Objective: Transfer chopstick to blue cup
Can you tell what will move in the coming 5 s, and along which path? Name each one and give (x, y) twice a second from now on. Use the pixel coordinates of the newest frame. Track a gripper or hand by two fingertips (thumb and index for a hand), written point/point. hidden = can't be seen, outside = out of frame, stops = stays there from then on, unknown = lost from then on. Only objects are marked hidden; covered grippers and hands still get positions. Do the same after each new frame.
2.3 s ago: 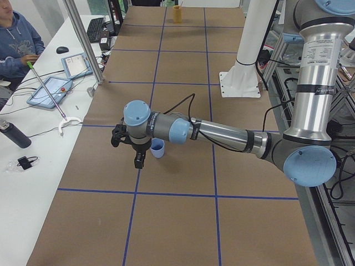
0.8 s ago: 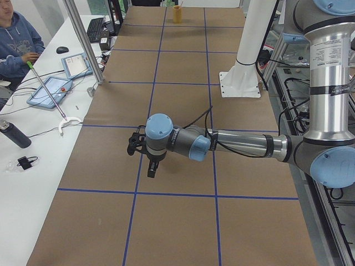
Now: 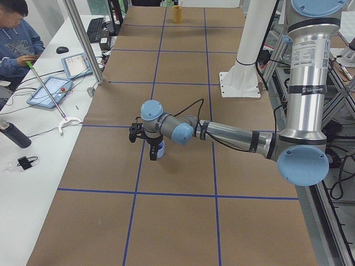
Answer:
blue cup: (158, 148) (158, 148) (158, 148) (157, 140) (157, 120) (157, 101) (163, 88) (172, 78) (177, 75) stops
hand on the left: (34, 57)/(37, 59) (32, 60)/(35, 63) (30, 64)/(32, 66) (29, 66)/(31, 68) stops
robot's left gripper: (155, 159)/(157, 143) (153, 154)/(154, 139) (153, 157)/(155, 143) (155, 160)/(157, 146) (157, 150)/(157, 147) (153, 114)/(153, 113) (167, 81)/(167, 80) (175, 76)/(175, 75) (179, 77)/(178, 77) (179, 78)/(179, 78) (178, 79)/(177, 71)

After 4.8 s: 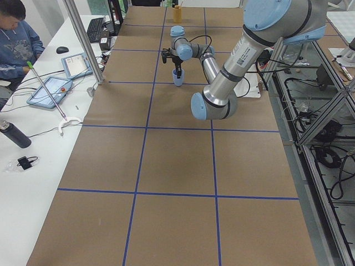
robot's left gripper: (179, 78)/(178, 75) (178, 81)/(176, 72) (178, 83)/(176, 74) stops
robot's right gripper: (174, 8)/(174, 4) (179, 2)/outside outside outside (180, 3)/outside (181, 5)/(185, 1) (181, 5)/(184, 1) (181, 5)/(184, 2) (182, 5)/(183, 4) (182, 5)/(183, 4) (183, 1)/(183, 0)

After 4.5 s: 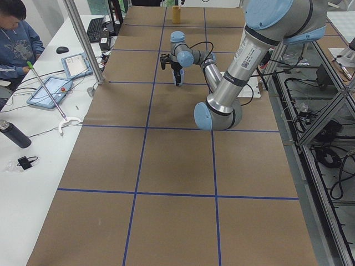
pink chopstick: (178, 11) (177, 10) (175, 9) (174, 9) (171, 13) (169, 17) (169, 24) (173, 37) (178, 50) (180, 59) (181, 67)
robot's left gripper: (178, 86)/(176, 76) (178, 85)/(176, 76) (178, 85)/(176, 76) (177, 86)/(176, 77) (176, 87)/(175, 77) (173, 91)/(172, 80) (163, 101)/(164, 90) (159, 108)/(161, 95) stops
robot's right gripper: (182, 4)/(183, 4) (183, 1)/(183, 0) outside outside outside outside (170, 14)/(171, 14) (178, 32)/(178, 32) (182, 40)/(182, 39) (183, 47)/(184, 47) (180, 48)/(184, 46)

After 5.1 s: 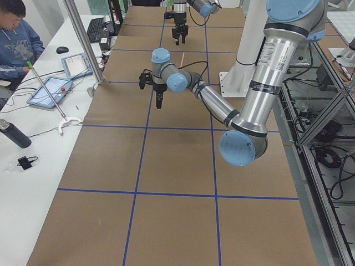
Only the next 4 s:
robot's left gripper: (159, 108)/(160, 96) (156, 111)/(158, 99) (149, 126)/(154, 112) (149, 137)/(155, 122) (152, 147)/(157, 131) (155, 148)/(159, 132) (155, 157)/(160, 141) (159, 168)/(162, 151) (157, 168)/(162, 151)
robot's right gripper: (179, 46)/(184, 45) (169, 26)/(176, 25) (171, 15)/(174, 11) (177, 5)/(177, 1) (178, 2)/outside (177, 2)/outside stops

